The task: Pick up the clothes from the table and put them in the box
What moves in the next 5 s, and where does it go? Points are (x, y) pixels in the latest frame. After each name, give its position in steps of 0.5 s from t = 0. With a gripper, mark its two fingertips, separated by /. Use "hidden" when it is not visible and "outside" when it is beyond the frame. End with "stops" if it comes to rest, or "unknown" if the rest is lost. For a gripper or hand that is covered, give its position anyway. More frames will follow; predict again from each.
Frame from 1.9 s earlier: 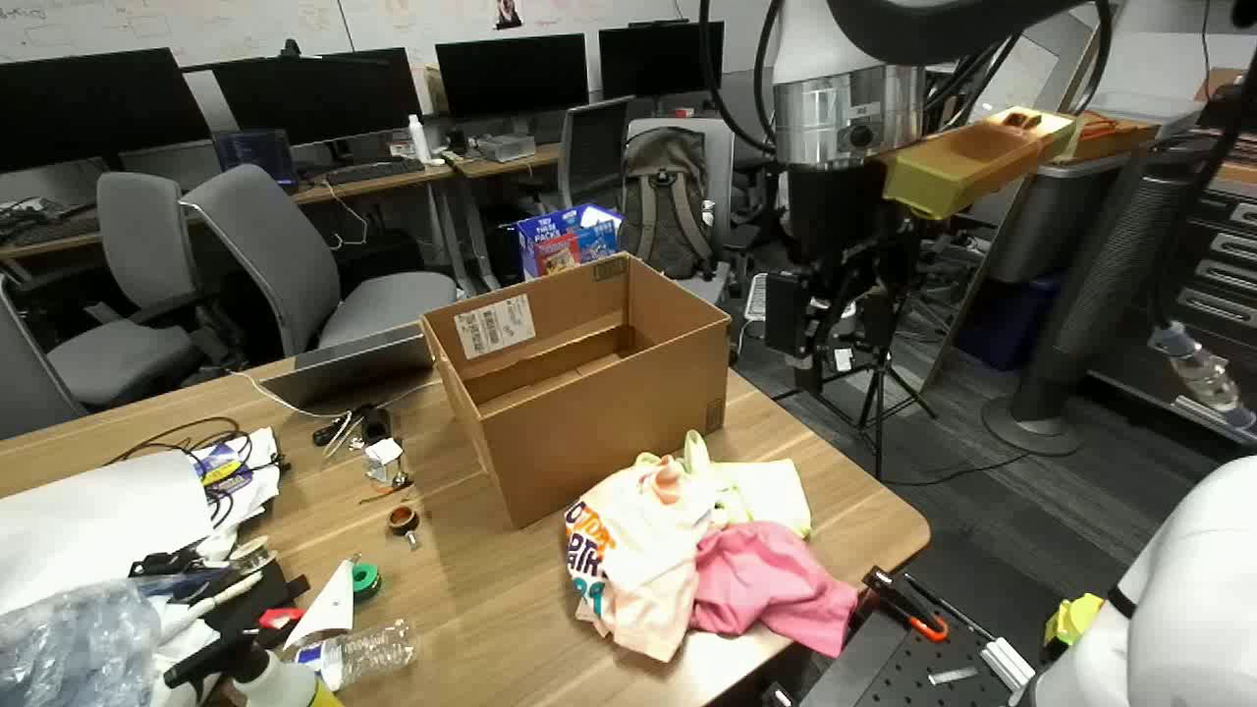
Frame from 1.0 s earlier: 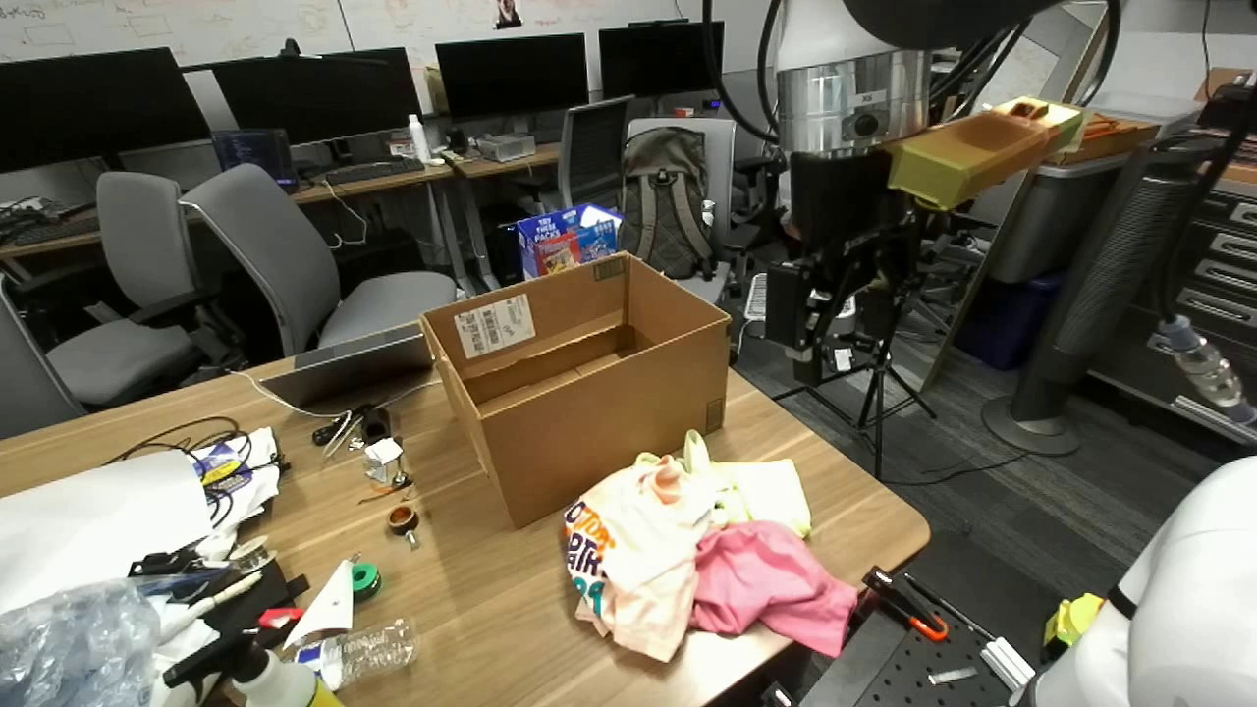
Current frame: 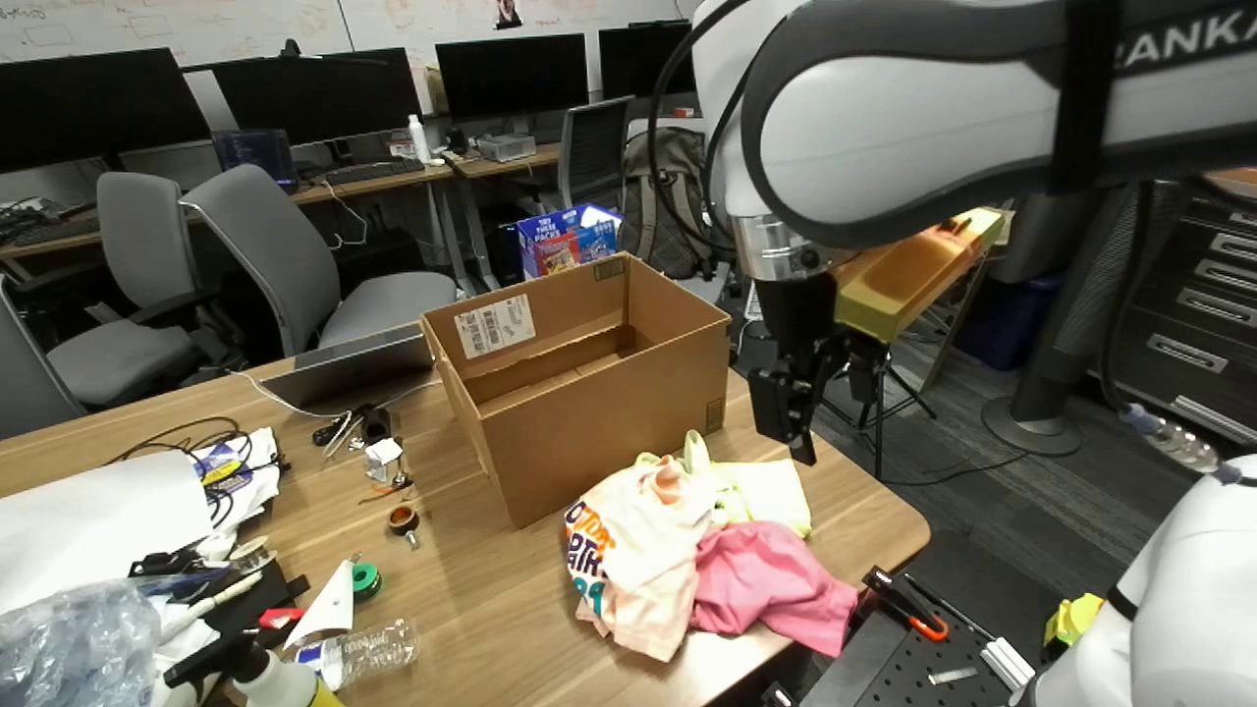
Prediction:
gripper: (863, 400)/(807, 455) (845, 442)/(794, 499) (782, 473)/(731, 527) (727, 489)/(675, 535) (687, 495)/(633, 535) (657, 492)/(602, 525) (635, 472)/(581, 498) (636, 462)/(583, 484) (666, 465)/(616, 487) (695, 496)/(646, 522) (721, 518)/(674, 551)

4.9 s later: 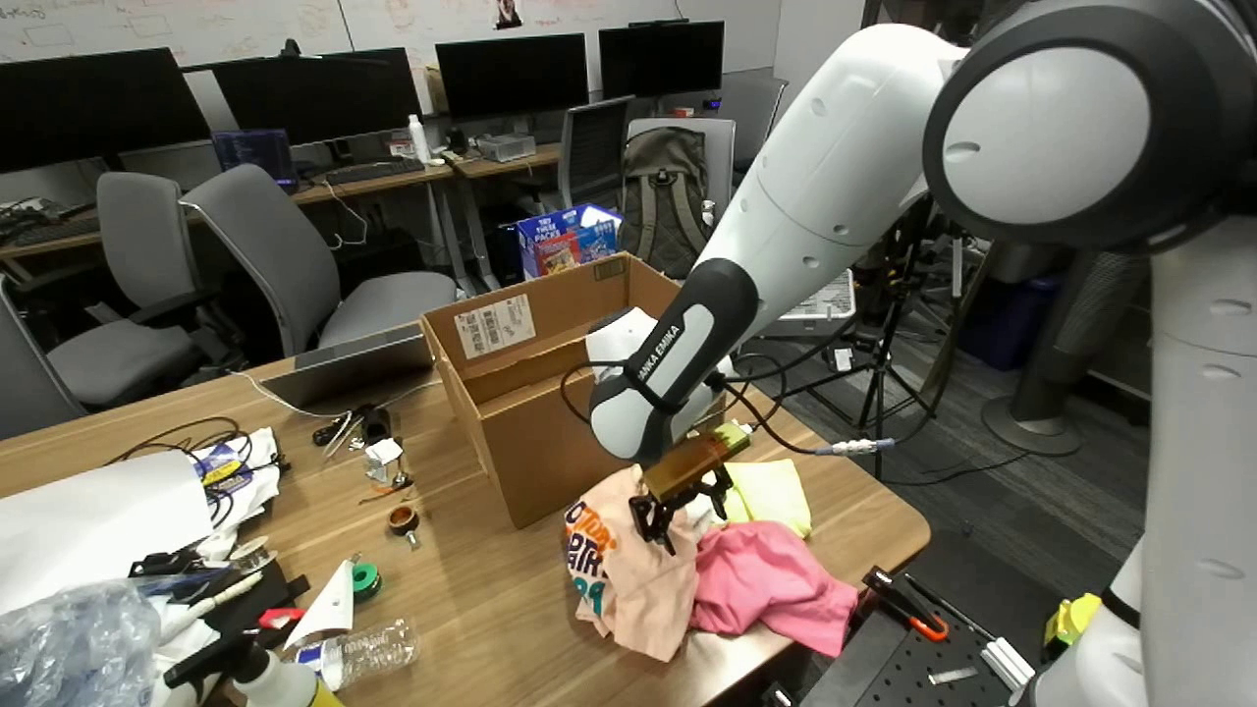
peach printed shirt: (638, 554) (638, 554) (637, 555) (635, 557) (633, 556) (629, 544) (615, 515) (583, 483) (531, 467) (467, 441) (441, 388)
gripper: (720, 517)/(673, 549) (706, 521)/(660, 556) (671, 505)/(625, 535) (659, 502)/(616, 529) (644, 506)/(626, 517) (631, 490)/(627, 492) (623, 462)/(618, 464) (584, 422)/(578, 424) (534, 396)/(526, 397) (451, 363)/(443, 362) (428, 295)/(420, 293)

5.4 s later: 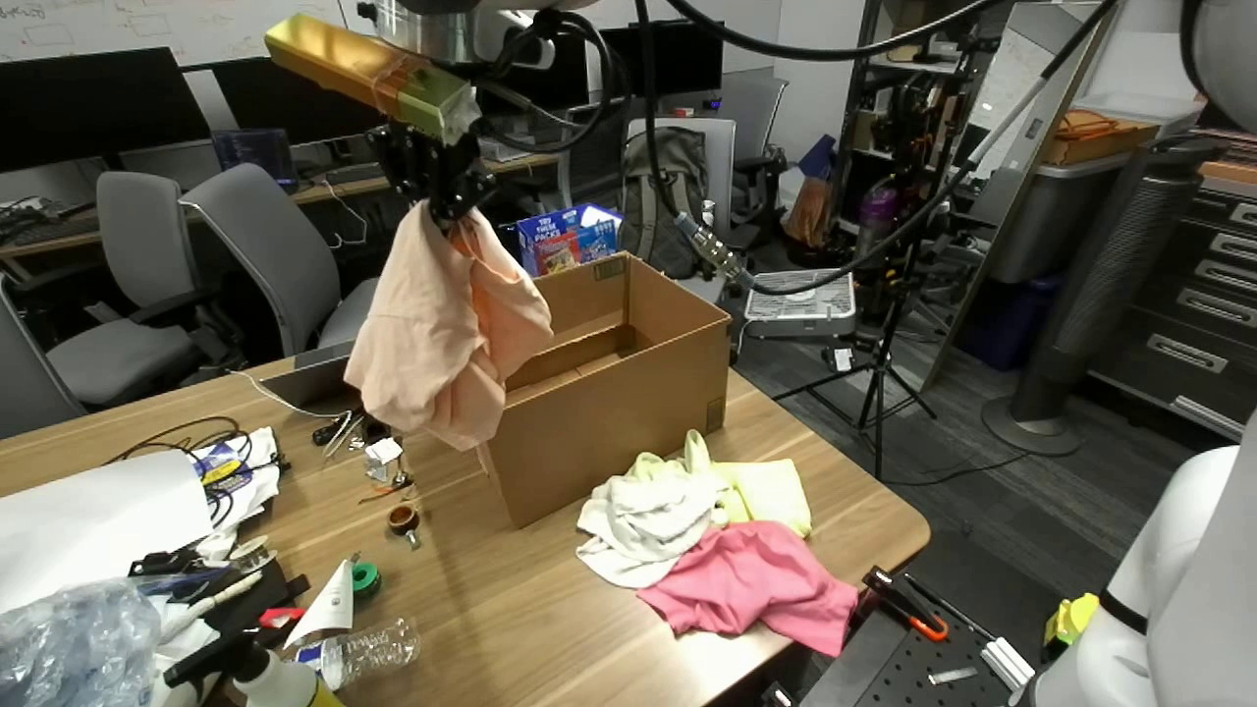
peach printed shirt: (446, 330) (475, 280) (506, 249) (524, 300) (534, 369) hidden hidden hidden hidden hidden hidden
gripper: (439, 242)/(433, 240) (470, 200)/(465, 197) (511, 173)/(508, 169) (522, 162)/(519, 159) (525, 169)/(506, 149) (544, 204)/(498, 174) (604, 275)/(543, 261) (657, 327)/(588, 324) (687, 390)/(618, 400) (669, 414)/(603, 420) (682, 402)/(622, 402)

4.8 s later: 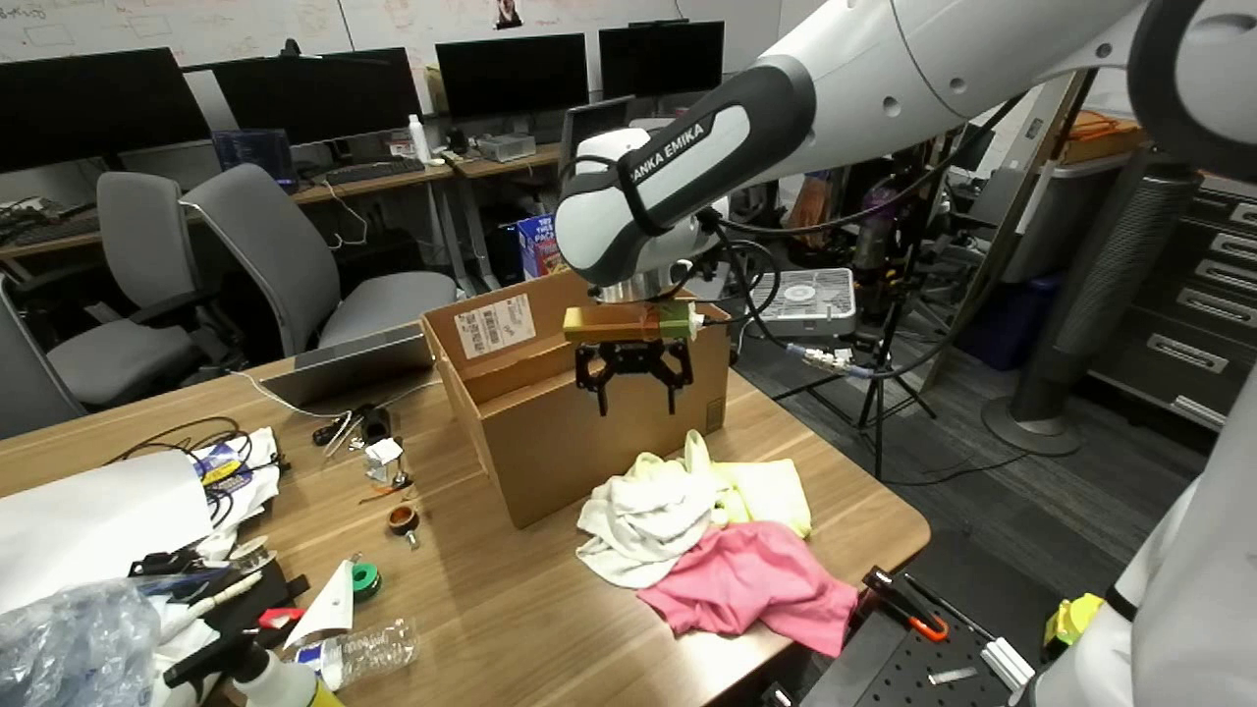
gripper: (670, 411)/(608, 413) (702, 402)/(643, 401) (720, 436)/(661, 440) (702, 462)/(646, 471) (690, 474)/(636, 482) (690, 488)/(636, 495) (697, 495)/(646, 504) (698, 502)/(648, 513) (690, 503)/(651, 512) (669, 501)/(658, 503) (647, 476)/(642, 476)

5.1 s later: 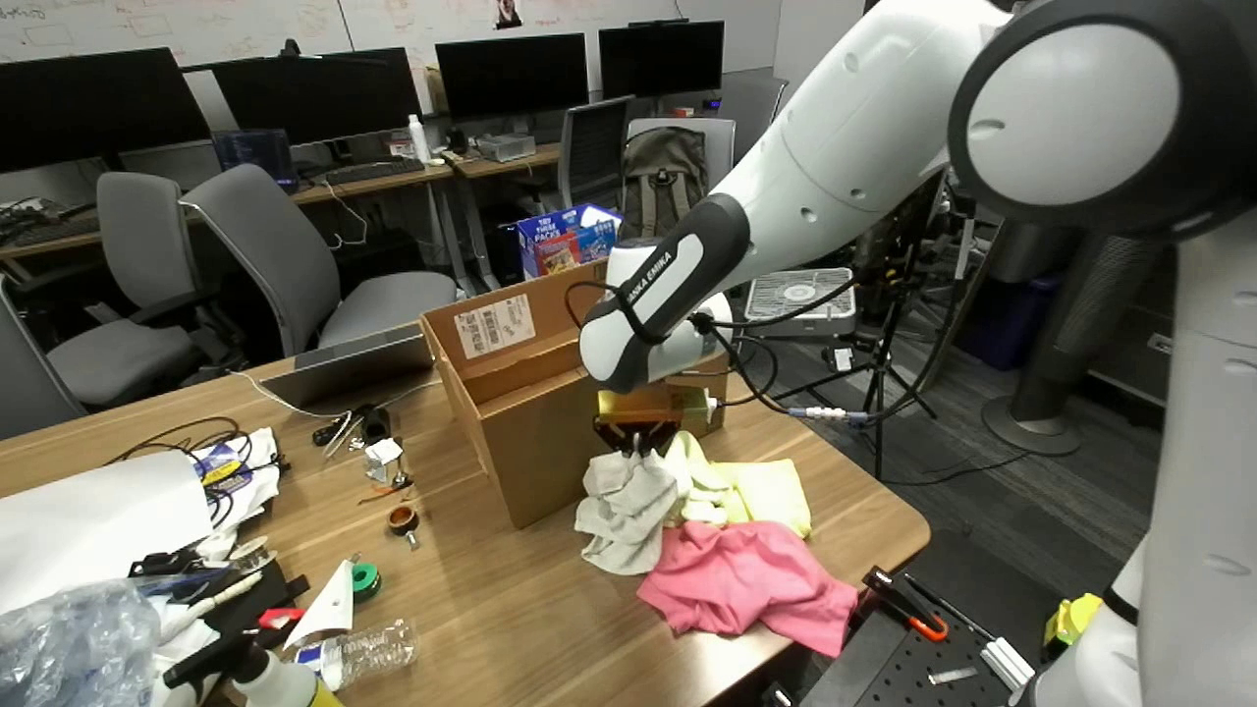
white cloth: (626, 507) (612, 478) (563, 415) (523, 338) (518, 284) (534, 290) (536, 329) (521, 362) (507, 395) (501, 409) (501, 409)
gripper: (640, 467)/(635, 467) (606, 419)/(600, 419) (560, 342)/(554, 341) (510, 248)/(503, 245) (513, 192)/(507, 188) (529, 182)/(524, 178) (544, 197)/(512, 172) (570, 215)/(512, 175) (645, 285)/(588, 260) (690, 325)/(630, 309) (710, 369)/(646, 359)

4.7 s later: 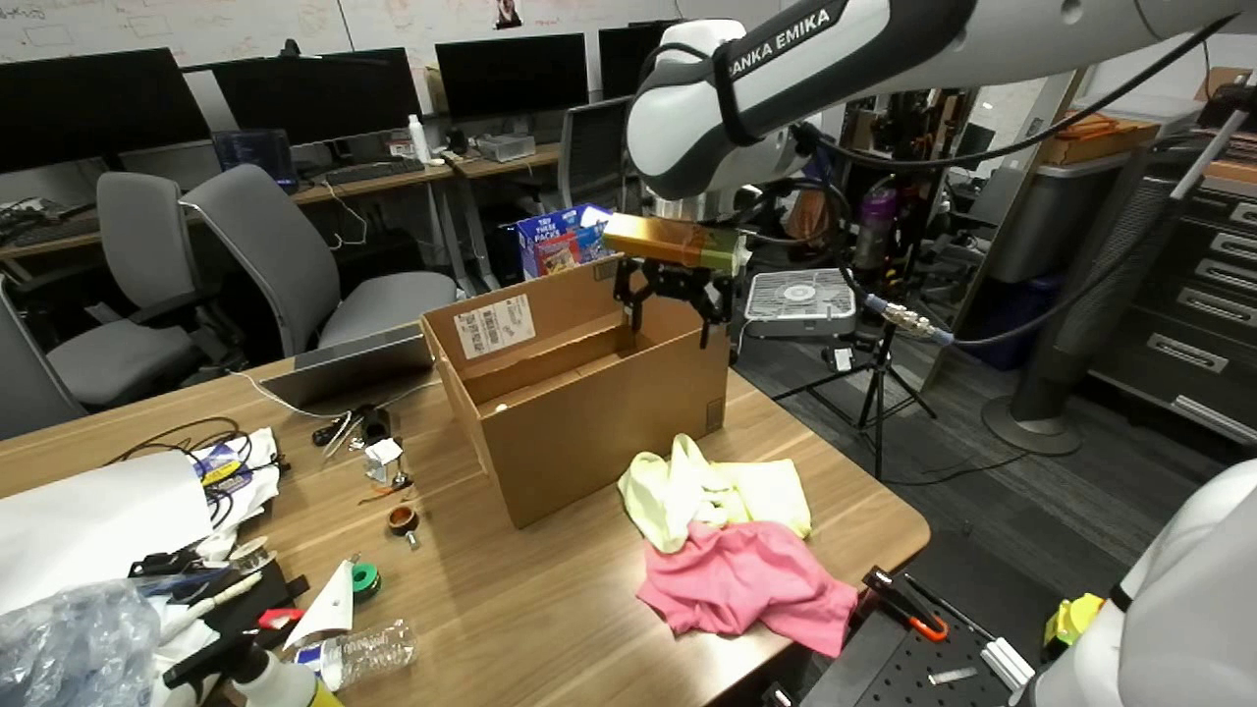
gripper: (702, 344)/(640, 330) (711, 391)/(646, 385) (703, 414)/(638, 411) (708, 409)/(645, 404) (717, 416)/(658, 410) (704, 433)/(647, 428) (669, 425)/(616, 418) (683, 415)/(632, 407) (700, 425)/(650, 418) (713, 440)/(662, 435) (724, 457)/(672, 455)

